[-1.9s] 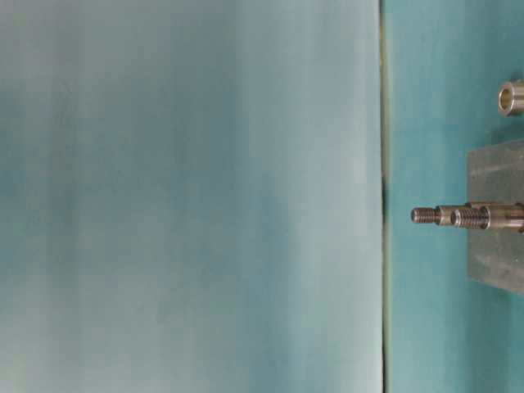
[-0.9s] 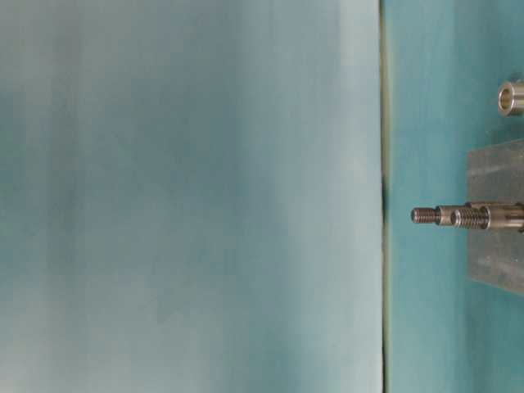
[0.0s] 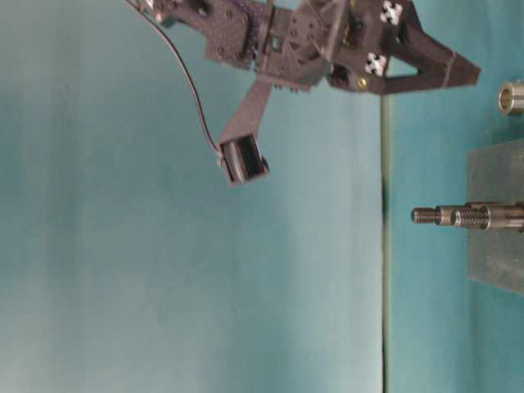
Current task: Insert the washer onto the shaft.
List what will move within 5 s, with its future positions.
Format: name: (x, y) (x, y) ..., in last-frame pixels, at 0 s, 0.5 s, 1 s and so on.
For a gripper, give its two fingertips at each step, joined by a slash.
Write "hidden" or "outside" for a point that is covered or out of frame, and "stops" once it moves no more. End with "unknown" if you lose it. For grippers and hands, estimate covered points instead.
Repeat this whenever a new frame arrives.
metal ring washer: (513, 98) (513, 98) (513, 98) (513, 98) (480, 107) (392, 161) (379, 210) (400, 216) (418, 213) (429, 215) (437, 215)
robot's right gripper: (478, 82)/(447, 83) (507, 102)/(465, 104) outside/(481, 107) outside/(495, 104) (513, 103)/(495, 103) (389, 162)/(379, 160) (376, 223)/(366, 220) (414, 219)/(401, 217) (424, 218)/(410, 216) (436, 213)/(397, 206) (447, 216)/(408, 208)

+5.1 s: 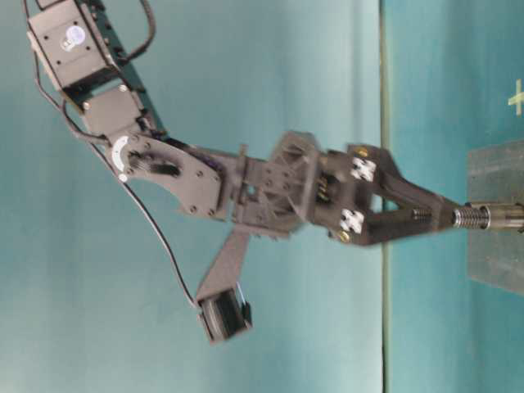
metal ring washer: (438, 215) (437, 215) (442, 215) (457, 215) (461, 215) (461, 215) (461, 215) (461, 215) (461, 215) (461, 215) hidden
metal ring washer: hidden hidden hidden hidden hidden hidden hidden hidden (482, 119) (462, 181) (464, 217)
robot's right gripper: (462, 224)/(421, 215) (462, 236)/(433, 222) (446, 221)/(418, 211) (447, 233)/(433, 217) (390, 140)/(385, 139) outside/(512, 87) outside outside outside/(508, 101) (432, 216)/(420, 212) (476, 230)/(458, 227)

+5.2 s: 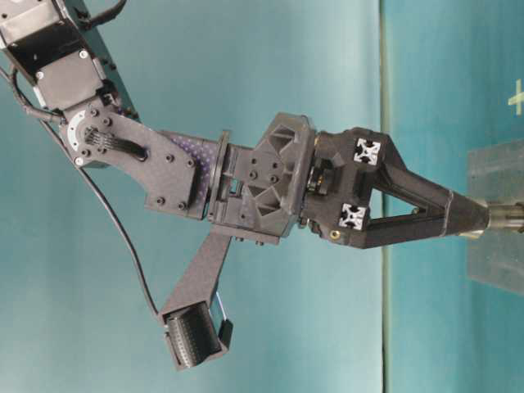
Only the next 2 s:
metal ring washer: (473, 219) (477, 217) hidden (486, 216) (487, 217)
robot's right gripper: (482, 230)/(463, 227) (513, 220)/(468, 216) outside/(479, 236) (508, 246)/(475, 238) (498, 242)/(463, 235)

